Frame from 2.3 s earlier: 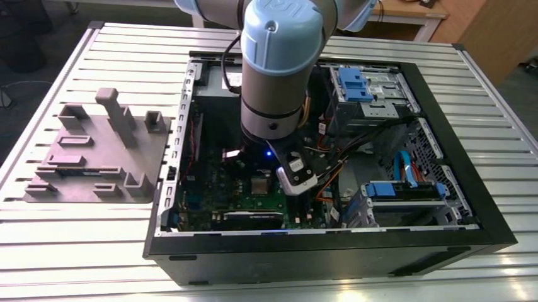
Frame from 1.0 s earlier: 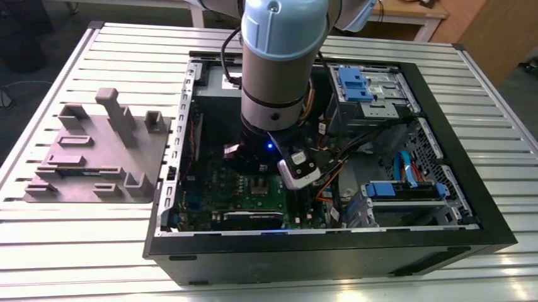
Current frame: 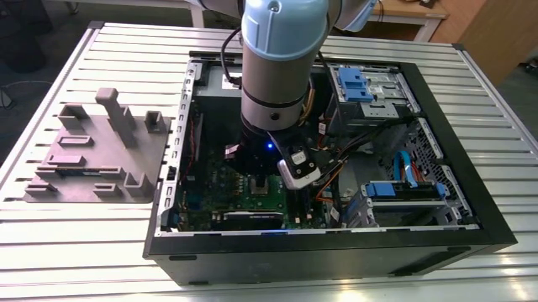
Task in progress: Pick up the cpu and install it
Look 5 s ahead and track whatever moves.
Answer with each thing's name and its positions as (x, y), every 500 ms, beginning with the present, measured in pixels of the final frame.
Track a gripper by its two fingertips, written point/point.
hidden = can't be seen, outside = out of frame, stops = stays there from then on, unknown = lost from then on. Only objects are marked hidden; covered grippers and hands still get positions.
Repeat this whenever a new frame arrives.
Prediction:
gripper: (264, 186)/(264, 186) (264, 186)/(264, 186) (264, 186)/(264, 186) (264, 184)/(264, 184) (264, 181)/(264, 181) (265, 178)/(265, 178) (265, 177)/(265, 177) (265, 177)/(265, 177) (265, 177)/(265, 177) (266, 177)/(266, 177) (272, 177)/(272, 177)

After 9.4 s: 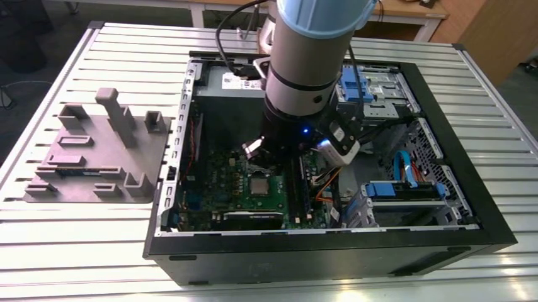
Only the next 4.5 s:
gripper: (280, 174)/(280, 174) (282, 168)/(282, 168) (282, 166)/(282, 166) (281, 167)/(281, 167) (281, 166)/(281, 167) (284, 163)/(284, 163) stops

